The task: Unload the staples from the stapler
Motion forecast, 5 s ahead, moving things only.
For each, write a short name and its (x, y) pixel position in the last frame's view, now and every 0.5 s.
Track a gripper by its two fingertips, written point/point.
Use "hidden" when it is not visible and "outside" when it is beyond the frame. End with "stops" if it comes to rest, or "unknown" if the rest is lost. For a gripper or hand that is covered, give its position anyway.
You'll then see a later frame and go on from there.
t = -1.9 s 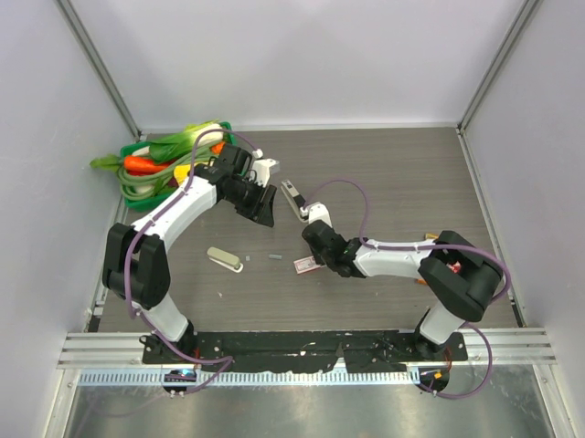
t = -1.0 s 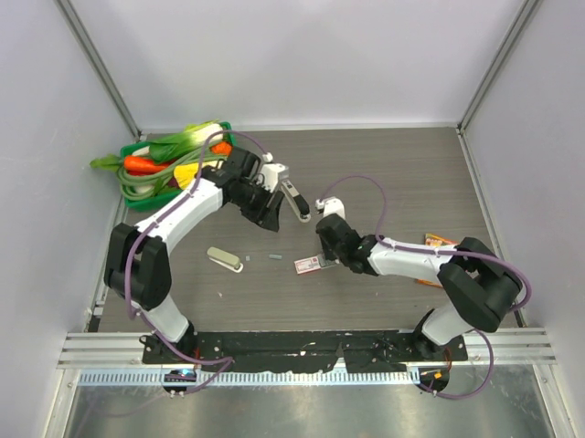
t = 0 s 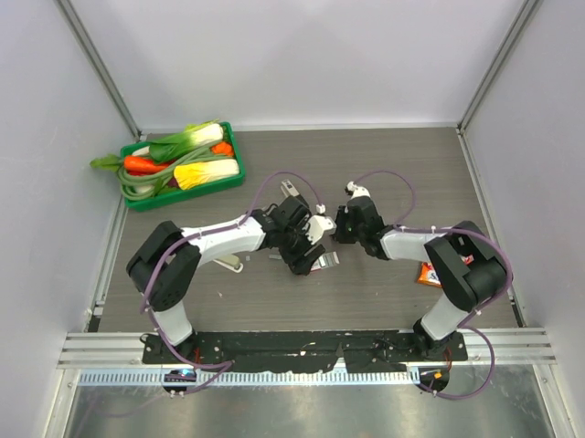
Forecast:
robot's right gripper: (330, 233)/(332, 233) (334, 249)/(336, 249) (341, 257)/(343, 257) (329, 243)/(331, 243) (323, 246)/(325, 247) (323, 254)/(324, 254) (324, 255)/(325, 255) (322, 259)/(323, 259) stops

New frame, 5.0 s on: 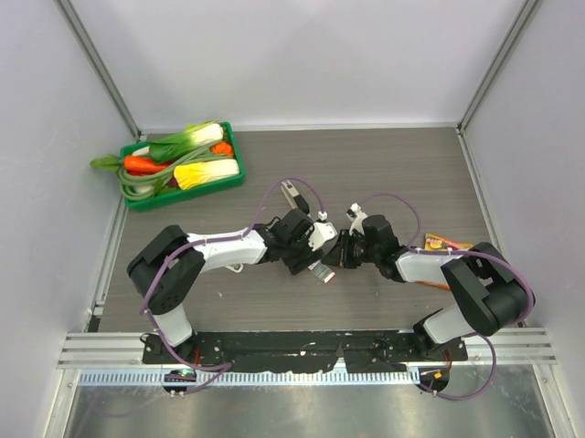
small silver staple strip: hidden hidden hidden (275, 257) (275, 257) (275, 257) hidden hidden hidden (297, 191) (298, 189)
robot's left gripper: (295, 249)/(304, 266) (295, 249)/(304, 266) (294, 248)/(304, 265) (263, 199)/(278, 210) (251, 217)/(266, 229) (263, 234)/(273, 250) (276, 250)/(280, 266) (281, 254)/(281, 256) (288, 201)/(289, 202) (300, 181)/(300, 181) (301, 180)/(301, 179)
robot's right gripper: (322, 262)/(323, 262) (321, 263)/(324, 263) (324, 261)/(328, 261) (316, 244)/(325, 243) (303, 245)/(309, 244) (304, 255)/(310, 253) (331, 218)/(338, 218) (333, 225)/(338, 225) (326, 225)/(333, 225) (310, 202)/(314, 202) (306, 187)/(309, 188)

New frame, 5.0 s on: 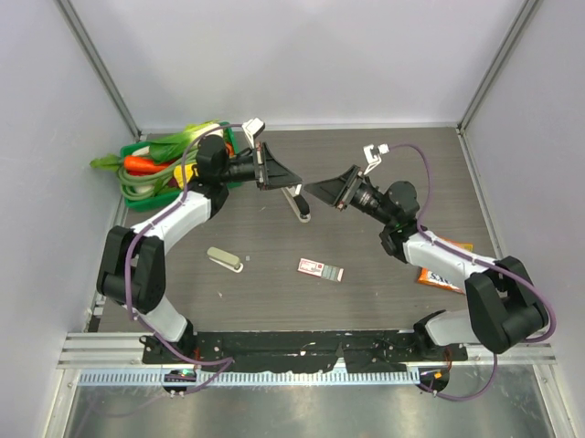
small silver staple strip: (298, 189) (298, 189) (298, 190) (298, 191) (320, 218) hidden hidden hidden hidden hidden hidden
robot's left gripper: (301, 180)/(301, 179) (303, 181)/(303, 181) (303, 181)/(303, 181) (303, 183)/(304, 181) (289, 189)/(296, 189) (310, 240)/(316, 246) (306, 249)/(311, 255) (309, 252)/(314, 259) (305, 257)/(310, 264) (289, 239)/(294, 245) (288, 246)/(293, 251)
robot's right gripper: (306, 186)/(308, 187) (301, 187)/(303, 188) (299, 187)/(300, 188) (298, 189)/(299, 189) (317, 212)/(320, 213) (348, 241)/(352, 242) (354, 244)/(358, 245) (355, 247)/(359, 248) (351, 251)/(355, 251) (337, 268)/(341, 267) (333, 267)/(338, 266)

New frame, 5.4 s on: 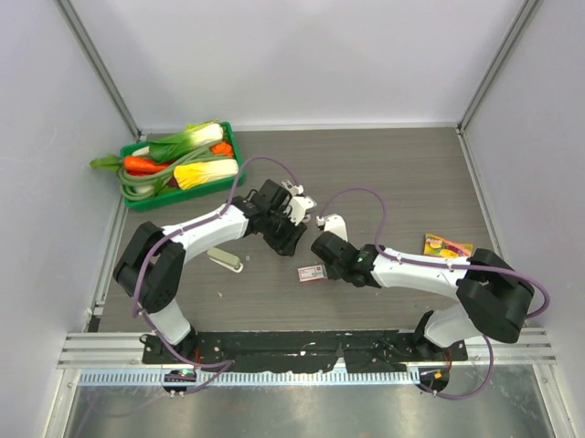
robot's right gripper: (331, 267)/(335, 265) (329, 266)/(333, 265) (328, 267)/(332, 266) (330, 270)/(334, 268) (329, 270)/(333, 268) (329, 269)/(333, 268) (329, 268)/(333, 266) (328, 268)/(332, 266) (326, 268)/(333, 266) (327, 266)/(335, 263) (328, 253)/(332, 251)

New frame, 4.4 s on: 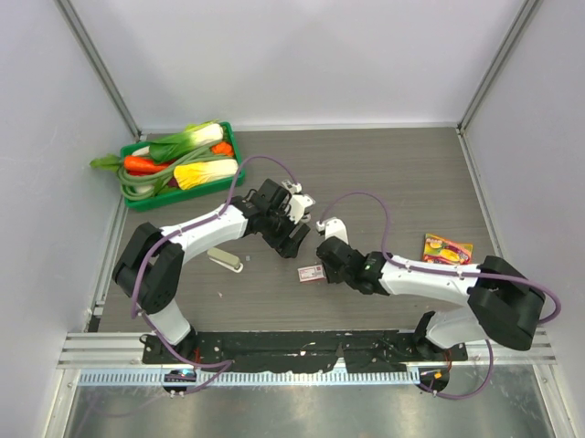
robot's left gripper: (281, 240)/(296, 255) (281, 240)/(296, 255) (281, 240)/(296, 255) (281, 240)/(296, 255) (281, 240)/(296, 255) (281, 240)/(296, 255) (281, 240)/(296, 255) (281, 240)/(296, 255) (281, 240)/(296, 255) (282, 246)/(294, 262) (285, 251)/(295, 268)
robot's right gripper: (328, 269)/(336, 265) (328, 254)/(332, 252) (327, 255)/(331, 254) (331, 259)/(333, 258) (329, 258)/(332, 257) (329, 258)/(331, 258) (332, 258)/(333, 258) (329, 262)/(330, 262) (330, 256)/(334, 255) (353, 261)/(357, 261) (344, 269)/(348, 270)

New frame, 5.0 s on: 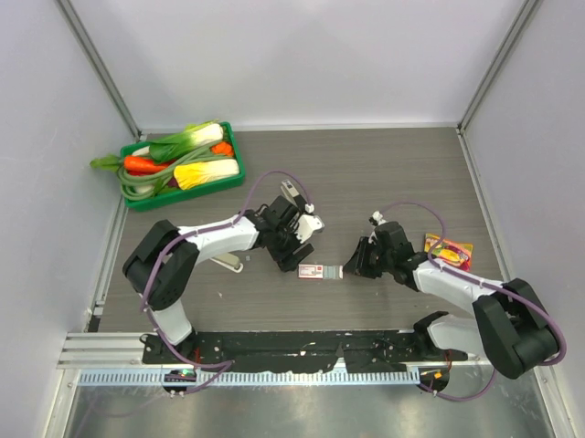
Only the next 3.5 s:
robot's left gripper: (284, 251)/(295, 269) (287, 253)/(297, 271) (290, 252)/(300, 270) (291, 251)/(301, 270) (291, 251)/(301, 270) (291, 251)/(301, 270) (290, 251)/(299, 269) (265, 219)/(284, 239)
robot's right gripper: (344, 270)/(347, 270) (341, 272)/(343, 273) (337, 271)/(339, 271) (331, 270)/(332, 270) (325, 269)/(329, 270) (323, 268)/(327, 269) (322, 266)/(326, 267) (330, 247)/(352, 250)

